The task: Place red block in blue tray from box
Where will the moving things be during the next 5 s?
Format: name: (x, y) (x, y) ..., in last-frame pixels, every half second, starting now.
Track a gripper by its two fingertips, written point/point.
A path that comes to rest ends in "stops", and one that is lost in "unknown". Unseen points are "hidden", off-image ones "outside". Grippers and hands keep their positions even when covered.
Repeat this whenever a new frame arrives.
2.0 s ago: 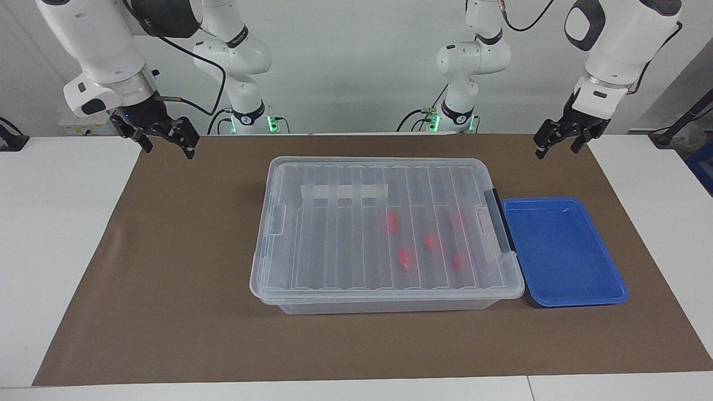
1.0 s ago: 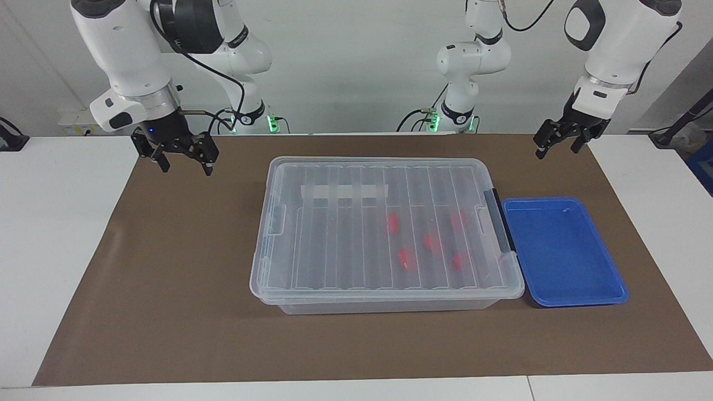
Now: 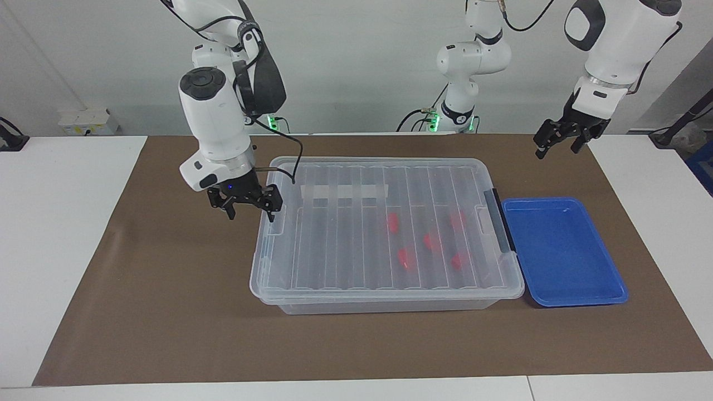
clear plastic box lid: (384, 228) (384, 228) (381, 228) (361, 228) (331, 228) (295, 228) (284, 229) stops
red block: (431, 242) (431, 242) (431, 242) (431, 242) (431, 242) (431, 242) (434, 244) (435, 245) (439, 239) (463, 215) (540, 193)
robot's left gripper: (542, 155)/(574, 150) (542, 155)/(574, 150) (542, 155)/(574, 150) (541, 156)/(574, 150) (499, 177)/(525, 166) (448, 228)/(473, 216) (426, 255)/(450, 241) (423, 255)/(445, 241) (434, 243)/(442, 238) (473, 204)/(482, 197) (549, 190)/(560, 187)
robot's right gripper: (234, 217)/(270, 219) (244, 215)/(279, 217) (228, 213)/(264, 215) (201, 218)/(238, 217) (168, 221)/(206, 217) (142, 223)/(181, 217) (135, 225)/(174, 218) (139, 194)/(180, 193) (155, 165)/(195, 168) (159, 158)/(200, 161) (164, 161)/(205, 164)

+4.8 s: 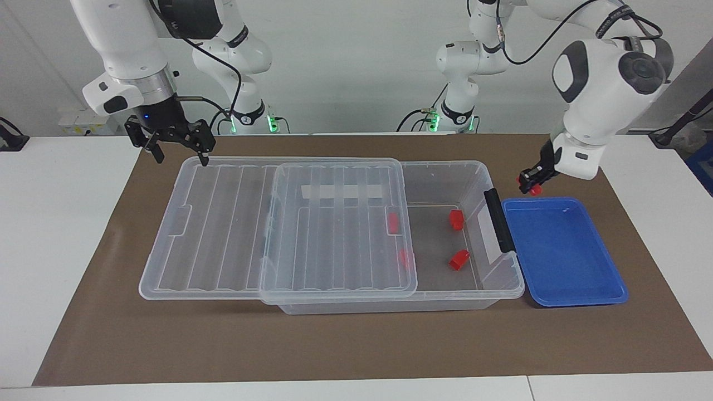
red block: (534, 187) (553, 208) (564, 224) (559, 232) stops
robot's left gripper: (525, 190)/(536, 185) (565, 211)/(576, 209) (557, 228)/(567, 227) (549, 238)/(560, 237) (548, 236)/(568, 236) (563, 201)/(595, 197) (543, 163)/(578, 161) (540, 162)/(576, 160) (536, 162)/(571, 158) stops
robot's right gripper: (163, 160)/(204, 163) (166, 161)/(207, 164) (166, 161)/(207, 164) (167, 161)/(207, 165) (164, 161)/(204, 165) (156, 162)/(196, 167) (133, 183)/(160, 186) (129, 204)/(129, 204) (138, 220)/(138, 220) (160, 220)/(161, 220) (172, 218)/(172, 218)

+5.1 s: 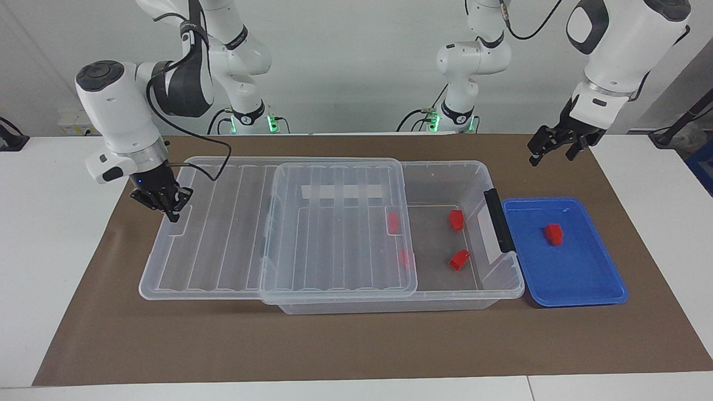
clear plastic box lid: (283, 229) (283, 229) (290, 229) (346, 228) (377, 229) (389, 230) stops
robot's right gripper: (168, 218)/(168, 218) (146, 223)/(146, 223) (173, 225)/(174, 225) (222, 223)/(222, 223) (257, 217)/(257, 216) (248, 217)/(248, 217) (203, 198)/(207, 198) (176, 174)/(206, 177) (150, 154)/(190, 160) (142, 146)/(181, 153) (151, 147)/(189, 153)

